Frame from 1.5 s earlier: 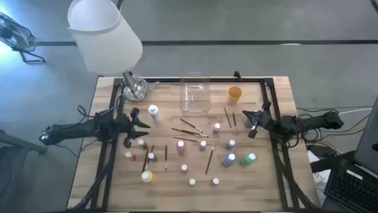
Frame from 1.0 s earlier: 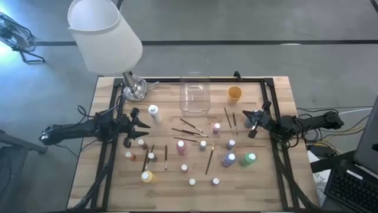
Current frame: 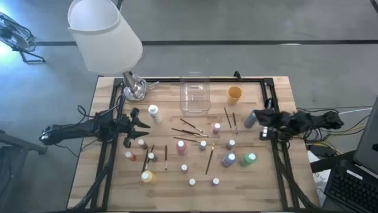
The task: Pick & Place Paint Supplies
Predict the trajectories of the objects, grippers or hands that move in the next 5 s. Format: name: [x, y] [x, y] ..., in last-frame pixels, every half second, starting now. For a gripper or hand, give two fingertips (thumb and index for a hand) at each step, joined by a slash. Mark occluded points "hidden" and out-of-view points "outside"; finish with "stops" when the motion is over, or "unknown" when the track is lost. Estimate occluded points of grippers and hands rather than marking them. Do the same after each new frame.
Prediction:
robot's right gripper: [257, 111]/[257, 111] [266, 95]/[266, 95] [254, 100]/[255, 97] [252, 113]/[256, 106] [255, 113]/[259, 108] [256, 115]/[262, 110] [258, 116]/[265, 112] [254, 117]/[262, 112] [253, 116]/[260, 111] [252, 115]/[258, 111] [253, 114]/[256, 112]

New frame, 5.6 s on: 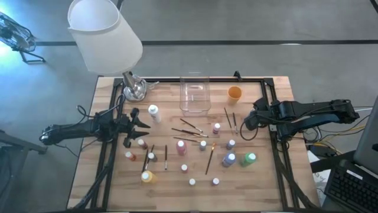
dark gray paint bottle: [252, 119] [251, 118] [248, 115] [236, 105] [223, 93] [214, 85] [206, 78] [202, 76] [202, 78] stops
robot's right gripper: [253, 114]/[256, 112] [252, 114]/[256, 112] [250, 112]/[254, 109] [239, 102]/[242, 100] [225, 89]/[229, 86] [213, 78]/[216, 75] [203, 71]/[206, 68] [202, 71]/[205, 68] [200, 74]/[203, 70] [198, 77]/[201, 74] [201, 77]/[204, 74]

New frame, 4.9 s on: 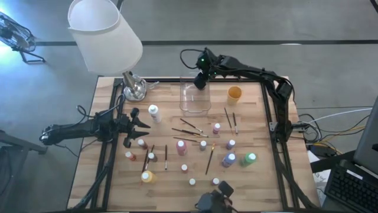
robot's right gripper: [201, 77]/[204, 74] [201, 76]/[205, 73] [202, 74]/[207, 69] [208, 79]/[213, 72] [222, 98]/[226, 91] [235, 131]/[237, 122] [246, 153]/[249, 143] [252, 161]/[256, 151] stops

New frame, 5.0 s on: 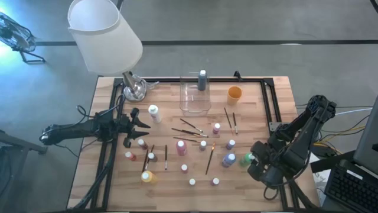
green paint bottle: [248, 159] [248, 159] [248, 159] [248, 159] [248, 159] [247, 156] [242, 138] [228, 119] [216, 107] [204, 96] [193, 85]
robot's right gripper: [251, 160]/[256, 153] [250, 160]/[255, 153] [248, 160]/[253, 153] [250, 158]/[252, 154] [250, 158]/[253, 154] [249, 154]/[252, 150] [245, 136]/[247, 132] [231, 116]/[234, 112] [212, 97]/[215, 92] [198, 86]/[200, 82] [193, 83]/[194, 80]

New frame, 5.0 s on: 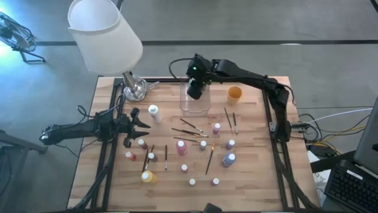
operator's hand: outside [210, 211]/[214, 205] [209, 209]/[213, 202] [210, 206]/[215, 199] [210, 203]/[214, 195] [210, 201]/[214, 193] [219, 210]/[224, 205] outside outside outside outside
robot's right gripper: [193, 83]/[194, 80] [193, 79]/[195, 76] [192, 77]/[194, 73] [193, 77]/[195, 74] [192, 76]/[195, 72] [191, 74]/[195, 68] [199, 77]/[202, 70] [205, 87]/[208, 80] [220, 99]/[222, 94] [239, 115]/[240, 112] [248, 117]/[248, 116]

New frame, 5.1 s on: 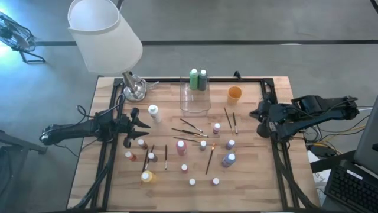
robot's left gripper: [151, 128]/[150, 134] [151, 128]/[150, 134] [151, 128]/[150, 134] [149, 122]/[148, 128] [148, 112]/[149, 119] [153, 111]/[155, 119] [152, 106]/[155, 113] [147, 102]/[152, 108] [148, 102]/[153, 108] [151, 103]/[156, 109] [152, 101]/[157, 107]
robot's right gripper: [250, 114]/[250, 113] [263, 108]/[263, 107] [269, 109]/[269, 108] [270, 109]/[270, 106] [269, 110]/[270, 105] [269, 111]/[270, 105] [269, 112]/[270, 104] [269, 112]/[270, 104] stops

